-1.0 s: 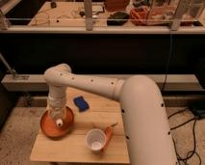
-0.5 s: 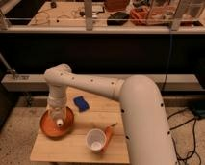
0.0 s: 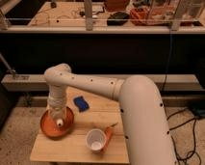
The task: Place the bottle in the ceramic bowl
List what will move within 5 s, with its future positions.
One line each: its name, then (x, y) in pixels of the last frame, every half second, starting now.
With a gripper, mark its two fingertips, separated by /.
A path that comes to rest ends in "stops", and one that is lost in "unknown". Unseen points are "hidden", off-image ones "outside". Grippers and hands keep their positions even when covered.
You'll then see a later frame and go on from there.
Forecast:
robot's right gripper: (59, 117)/(51, 118) (60, 117)/(52, 118) (60, 117)/(52, 118) (60, 117)/(52, 118) (60, 117)/(52, 118) (62, 117)/(52, 118) (64, 117)/(49, 118) (63, 117)/(50, 118) (64, 117)/(50, 118) stops

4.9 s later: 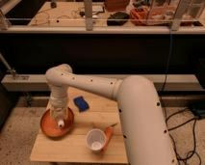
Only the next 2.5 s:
robot's right gripper: (65, 117)/(50, 118) (67, 117)/(49, 118) (67, 117)/(49, 118) (68, 117)/(48, 118) (69, 117)/(46, 118) (70, 116)/(46, 118)

